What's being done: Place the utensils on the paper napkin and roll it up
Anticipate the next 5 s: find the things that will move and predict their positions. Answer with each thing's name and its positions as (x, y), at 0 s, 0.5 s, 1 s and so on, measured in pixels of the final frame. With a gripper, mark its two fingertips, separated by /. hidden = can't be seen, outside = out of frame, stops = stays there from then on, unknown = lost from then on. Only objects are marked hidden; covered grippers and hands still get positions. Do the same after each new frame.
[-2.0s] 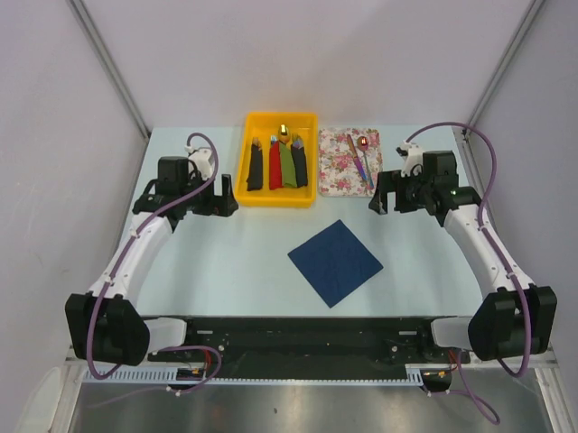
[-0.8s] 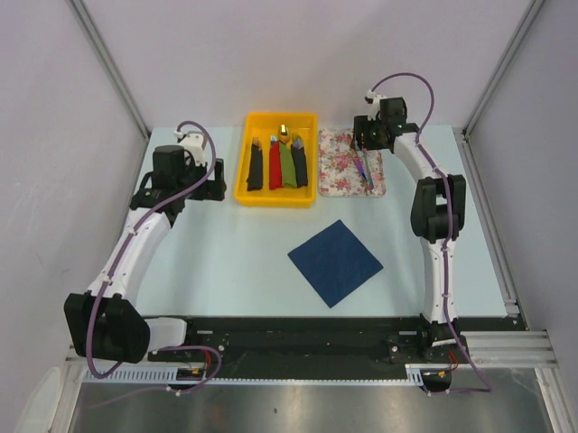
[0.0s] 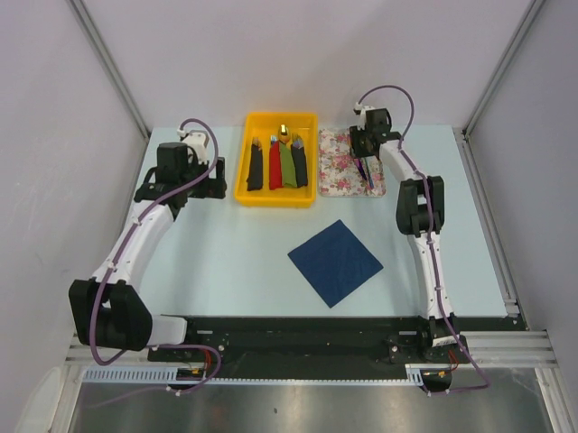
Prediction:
iridescent knife: (358, 160) (357, 160) (358, 164) (360, 167) (364, 178) (367, 188) (368, 188) (367, 185) (362, 170) hidden hidden
robot's left gripper: (195, 183)/(225, 186) (192, 182)/(223, 184) (191, 181)/(221, 183) (190, 181)/(221, 183) (192, 183)/(223, 186) (193, 184)/(223, 187) (193, 184)/(223, 187) (194, 183)/(224, 187) (212, 169)/(238, 178) (249, 203)/(262, 214) (280, 254)/(287, 267)
robot's right gripper: (351, 154)/(359, 153) (352, 153)/(356, 152) (354, 159)/(356, 158) (355, 163)/(357, 162) (357, 174)/(359, 173) (360, 180)/(362, 180) (359, 180)/(364, 178) (359, 179)/(362, 178) (346, 159)/(347, 157) (309, 246)/(308, 243) (301, 253)/(299, 250)

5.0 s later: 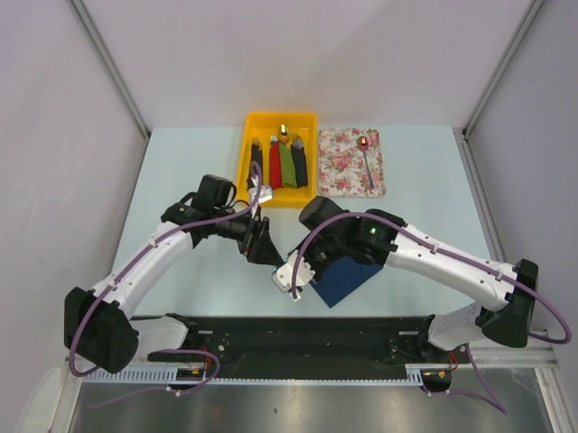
iridescent knife: hidden (304, 227) (303, 194) (289, 154) (294, 154) (299, 155) (302, 156) (324, 198) (343, 220) (342, 226) (340, 232)
robot's left gripper: (277, 251)/(284, 263) (292, 269)/(292, 269) (294, 239)/(294, 239) (295, 197)/(295, 197) (299, 197)/(299, 197) (303, 197)/(303, 197) (303, 198)/(303, 198) (283, 195)/(307, 198) (237, 198)/(265, 200) (225, 198)/(255, 200) (226, 203)/(255, 205)
robot's right gripper: (301, 253)/(299, 250) (299, 251)/(297, 248) (303, 231)/(303, 192) (341, 154)/(366, 151) (307, 179)/(323, 182) (298, 178)/(310, 181) (293, 173)/(296, 174) (308, 188)/(308, 188) (350, 243)/(350, 243) (339, 236)/(340, 236) (340, 240)/(340, 240)

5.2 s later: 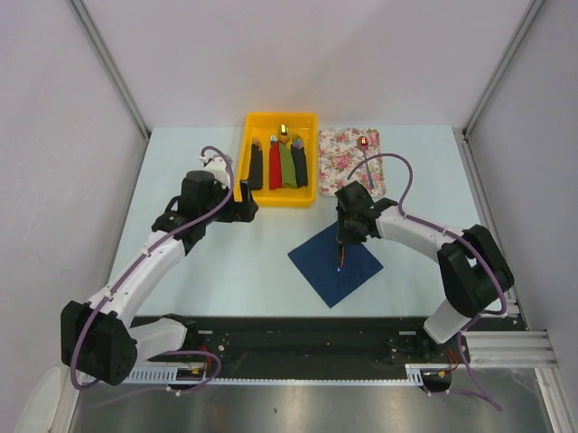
robot's left gripper: (227, 205)/(256, 206) (229, 204)/(257, 206) (229, 205)/(257, 206) (228, 206)/(256, 206) (229, 206)/(256, 207) (229, 206)/(257, 207) (232, 188)/(260, 191) (233, 185)/(261, 187) (230, 186)/(257, 187) (227, 182)/(254, 182) (223, 183)/(250, 182)
robot's right gripper: (340, 242)/(340, 242) (342, 243)/(342, 243) (342, 247)/(343, 247) (342, 248)/(343, 248) (340, 247)/(345, 248) (339, 245)/(347, 246) (347, 172)/(359, 173) (369, 150)/(377, 151) (365, 156)/(371, 156) (364, 154)/(368, 154) (366, 158)/(366, 158)

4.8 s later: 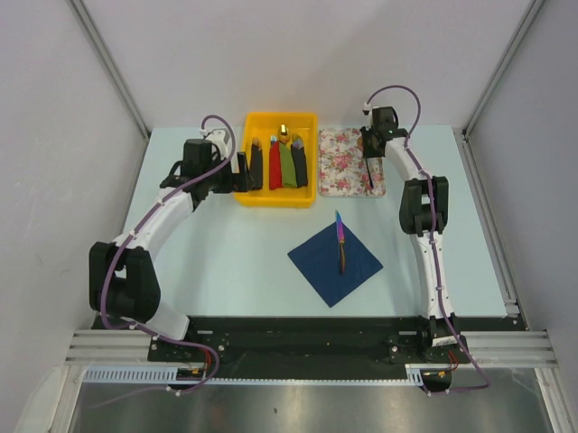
iridescent spoon: (366, 158) (366, 164) (367, 147) (350, 191) (328, 227) (331, 233) (335, 236) stops
robot's left gripper: (225, 183)/(252, 182) (223, 182)/(250, 181) (222, 177)/(249, 176) (232, 201)/(256, 200) (251, 227)/(271, 228) (292, 246)/(295, 246) (307, 244)/(307, 244) (306, 247)/(306, 247) (306, 246)/(306, 246) (292, 215)/(306, 223) (313, 265)/(313, 285)
robot's right gripper: (365, 157)/(367, 157) (365, 162)/(365, 162) (366, 145)/(366, 145) (338, 205)/(338, 205) (327, 223)/(327, 223) (332, 230)/(332, 230) (337, 231)/(337, 231) (337, 232)/(337, 232) (334, 233)/(337, 234) (326, 211)/(340, 211) (337, 226)/(354, 226)

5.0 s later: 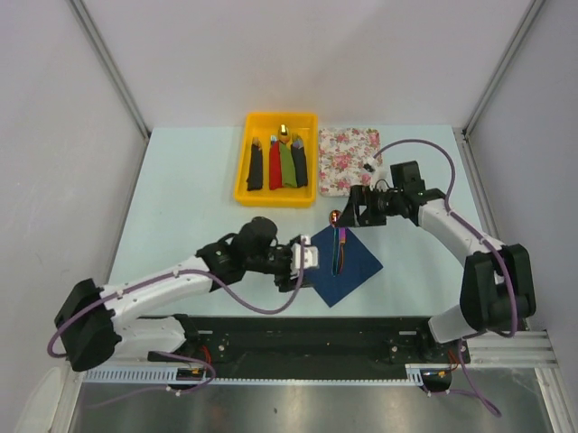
robot's left gripper: (311, 261)/(312, 283) (326, 298)/(323, 308) (332, 301)/(329, 309) (334, 305)/(334, 305) (341, 290)/(341, 290) (342, 262)/(342, 262) (337, 256)/(337, 256) (338, 256)/(338, 257) (335, 256)/(334, 271) (337, 259)/(337, 263) (339, 257)/(339, 260)
robot's right gripper: (337, 225)/(354, 224) (350, 234)/(364, 239) (357, 234)/(370, 240) (362, 235)/(375, 242) (362, 234)/(374, 242) (361, 235)/(372, 241) (353, 251)/(358, 254) (354, 261)/(355, 262) (355, 268)/(355, 268) stops

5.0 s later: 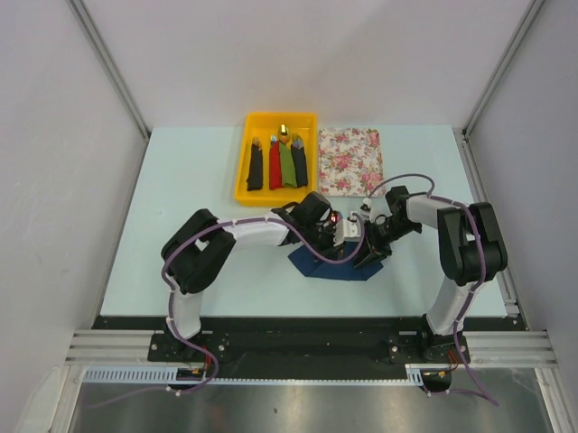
robot's left gripper: (339, 257)/(339, 260) (338, 258)/(338, 260) (337, 256)/(337, 261) (322, 242)/(327, 252) (325, 252)/(330, 258) (331, 253)/(334, 255) (334, 254)/(334, 254) stops
robot's right gripper: (354, 265)/(357, 266) (348, 264)/(352, 265) (347, 270)/(349, 270) (349, 271)/(349, 271) (350, 271)/(350, 271) (350, 271)/(350, 271) (349, 268)/(349, 268) (347, 265)/(347, 265) (347, 265)/(348, 265) (347, 249)/(358, 251) (368, 251)/(384, 258)

